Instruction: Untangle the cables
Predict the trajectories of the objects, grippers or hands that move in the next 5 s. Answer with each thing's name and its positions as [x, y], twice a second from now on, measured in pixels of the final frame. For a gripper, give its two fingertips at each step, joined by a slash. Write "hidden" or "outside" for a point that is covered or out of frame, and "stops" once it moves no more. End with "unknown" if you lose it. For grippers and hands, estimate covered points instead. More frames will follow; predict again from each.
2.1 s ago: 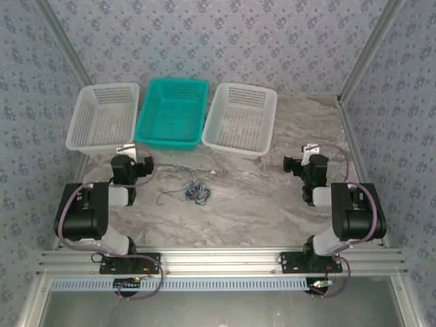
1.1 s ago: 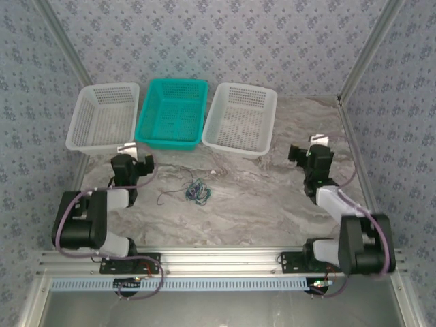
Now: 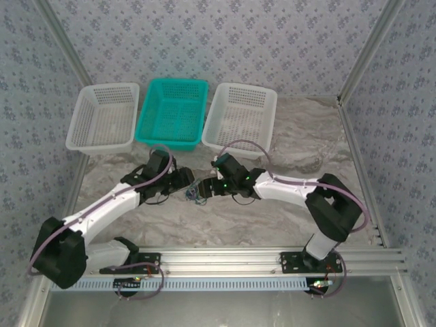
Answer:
thin black cable: [189, 189] [195, 188] [201, 187] [204, 186] [205, 185] [205, 184] [209, 183] [214, 183] [218, 182] [221, 180] [223, 178]
dark purple cable: [197, 191] [206, 190] [214, 188] [219, 187] [219, 186] [219, 185] [232, 184] [248, 184] [259, 183] [261, 182] [264, 181]
green cable: [198, 193] [207, 190] [216, 188] [220, 186] [220, 185] [219, 184] [236, 184] [258, 185] [270, 185] [269, 183] [268, 181]
white cable: [198, 191] [206, 188] [214, 186] [219, 184] [218, 183] [218, 182] [233, 183] [252, 183] [264, 183] [265, 182] [267, 181]
robot's left gripper: [178, 184]/[191, 177] [189, 182]/[189, 182] [157, 178]/[157, 177] [135, 188]/[135, 188] [163, 181]/[175, 174] [188, 184]/[201, 172] [188, 177]/[188, 177] [151, 171]/[152, 171] [134, 172]/[135, 172] [155, 167]/[155, 167] [152, 168]/[153, 168]
robot's right gripper: [202, 189]/[220, 186] [201, 187]/[204, 187] [219, 182]/[219, 182] [242, 181]/[242, 181] [235, 176]/[235, 176] [228, 177]/[228, 177] [231, 178]/[231, 178] [266, 186]/[266, 186] [290, 189]/[290, 189] [268, 177]/[283, 184] [261, 177]/[282, 179]

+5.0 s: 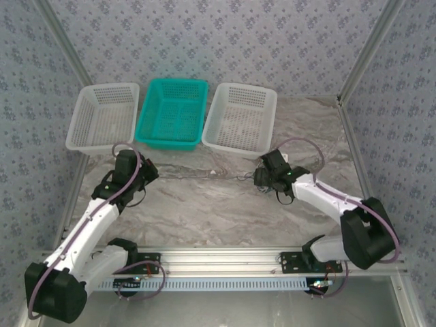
thin black cable: [223, 178] [218, 182] [193, 192] [187, 200] [186, 203] [181, 199] [181, 196] [175, 194] [166, 191] [175, 179] [207, 130]
dark purple cable: [264, 181] [262, 180] [254, 186] [247, 188] [244, 189] [249, 183] [249, 185] [257, 189] [270, 188] [273, 189] [274, 189]
green cable: [268, 181] [262, 179] [246, 184] [240, 187] [238, 188] [243, 181] [242, 182] [250, 186] [265, 186] [270, 188] [271, 188]
white cable: [267, 181] [264, 178] [256, 185] [249, 186] [247, 187] [253, 184] [254, 186] [259, 188] [270, 187] [272, 188] [274, 189]
robot's left gripper: [152, 168]/[153, 168] [131, 175]/[131, 175] [127, 186]/[129, 184] [179, 171]/[200, 183] [211, 178]/[217, 189] [203, 177]/[203, 177] [196, 172]/[197, 173] [200, 172]/[201, 172] [146, 166]/[146, 166] [170, 151]/[171, 151] [195, 89]/[195, 90]
robot's right gripper: [261, 177]/[282, 179] [283, 180]/[284, 180] [281, 181]/[281, 181] [266, 179]/[266, 179] [259, 179]/[259, 179] [276, 181]/[276, 182] [269, 176]/[282, 181] [232, 184]/[249, 180] [273, 185]/[277, 186] [256, 172]/[271, 175] [236, 162]/[256, 159]

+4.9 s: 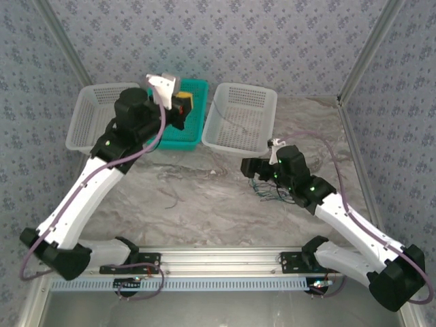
thin black cable: [204, 134] [215, 123] [210, 127] [220, 113] [236, 98] [241, 112] [243, 114] stops
dark purple cable: [274, 189] [274, 189] [274, 189] [274, 189] [274, 189] [274, 189] [272, 189] [269, 189] [266, 189] [265, 189] [258, 192]
green cable: [271, 188] [271, 188] [271, 188] [271, 188] [271, 188] [271, 188] [268, 188] [263, 187] [258, 187] [257, 187] [253, 188]
white cable: [274, 189] [274, 189] [274, 189] [274, 189] [274, 189] [274, 189] [271, 189] [268, 189] [265, 189] [263, 189] [258, 192]
robot's left gripper: [190, 96]/[191, 97] [206, 77]/[206, 78] [191, 80]/[191, 80] [175, 113]/[193, 118] [166, 139]/[186, 145] [170, 143]/[190, 147] [214, 168]/[231, 174] [227, 171]/[244, 178] [222, 173]/[238, 173] [217, 178]/[227, 173] [210, 179]/[220, 174]
robot's right gripper: [244, 161]/[264, 162] [210, 145]/[225, 136] [207, 128]/[207, 128] [233, 67]/[234, 67] [246, 81]/[247, 81] [246, 95]/[258, 99] [274, 140]/[287, 145] [269, 181]/[280, 185] [267, 184]/[267, 184] [245, 187]/[256, 188] [240, 185]/[249, 182]

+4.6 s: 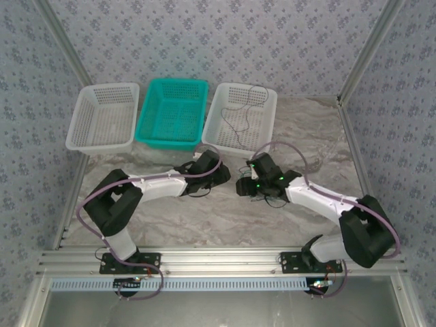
dark purple cable: [264, 189] [257, 193] [250, 196] [245, 198] [247, 194] [250, 191] [256, 185] [259, 181] [244, 188] [248, 197] [256, 207]
green cable: [257, 187] [252, 189] [247, 191] [243, 190] [244, 186] [245, 181] [263, 185] [277, 190] [274, 194] [276, 197] [279, 200]
white cable: [263, 189] [257, 193] [252, 197] [249, 199] [251, 198] [253, 198] [269, 196] [282, 196] [283, 201] stops
robot's left gripper: [216, 178]/[226, 174] [209, 179]/[220, 174] [208, 179]/[219, 171] [218, 179]/[227, 168] [211, 181]/[219, 173] [229, 180]/[233, 173] [235, 177]/[235, 177] [195, 162]/[195, 161] [146, 171]/[146, 170] [121, 178]/[122, 178] [152, 183]/[166, 177]
robot's right gripper: [240, 187]/[252, 187] [240, 184]/[245, 183] [231, 189]/[231, 189] [228, 188]/[228, 188] [235, 177]/[235, 177] [236, 176]/[236, 176] [241, 176]/[241, 176] [282, 168]/[282, 168] [302, 178]/[302, 178] [326, 187]/[326, 188] [293, 180]/[294, 180]

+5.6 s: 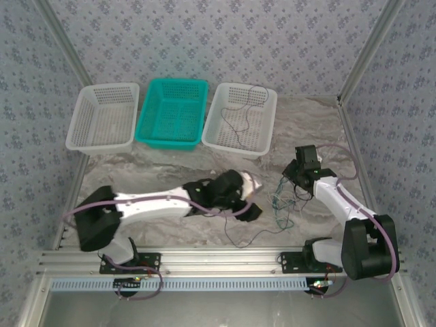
dark purple cable: [266, 219] [265, 214] [265, 208] [247, 187] [230, 185] [223, 192] [221, 191] [225, 188] [247, 200] [270, 218] [264, 217]
green cable: [282, 203] [284, 203] [285, 203] [280, 185] [270, 186] [261, 193] [260, 193] [267, 187] [290, 185] [313, 183] [307, 171]
white cable: [285, 202] [288, 202] [290, 202] [277, 189] [268, 191] [264, 197] [261, 196] [264, 193] [285, 193] [308, 195] [301, 186]
robot's left gripper: [249, 196]/[260, 210] [258, 228]/[266, 241] [256, 231]/[256, 232] [185, 162]/[186, 162] [153, 167]/[153, 166] [174, 168]/[174, 168] [176, 168]/[176, 168] [161, 169]/[161, 169] [140, 177]/[140, 177] [146, 176]/[150, 174] [233, 179]/[242, 182]
robot's right gripper: [292, 173]/[293, 173] [293, 173]/[293, 173] [297, 173]/[297, 173] [313, 176]/[313, 176] [311, 175]/[311, 175] [273, 170]/[287, 175] [244, 177]/[256, 181] [257, 184]/[258, 184] [292, 174]/[292, 175] [297, 176]/[297, 176] [292, 167]/[292, 167]

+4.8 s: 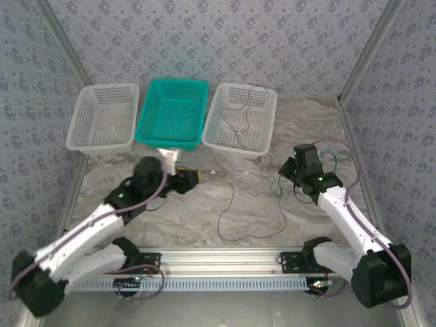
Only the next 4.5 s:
dark purple cable: [264, 217] [264, 217] [264, 216] [264, 215] [264, 215] [264, 215] [256, 213] [247, 211] [240, 211] [230, 211]
green cable: [306, 171] [309, 171] [309, 177] [309, 184] [308, 190] [306, 191] [292, 192] [275, 193] [257, 192] [247, 191]
white cable: [300, 185] [301, 186] [302, 191] [303, 198] [304, 203] [303, 203] [287, 201] [267, 198] [253, 196] [243, 196]
robot's left gripper: [192, 172]/[200, 173] [261, 186]/[273, 190] [277, 198]/[277, 198] [227, 166]/[228, 166] [229, 174]/[235, 176] [281, 198]/[292, 201] [270, 196]/[270, 196] [254, 187]/[255, 187] [224, 185]/[224, 185] [219, 183]/[220, 184]
robot's right gripper: [288, 167]/[288, 167] [293, 168]/[293, 168] [294, 167]/[294, 167] [311, 185]/[311, 185] [299, 184]/[299, 184] [299, 181]/[299, 181] [299, 178]/[303, 183] [271, 166]/[284, 170] [251, 176]/[268, 166] [234, 190]/[237, 177]

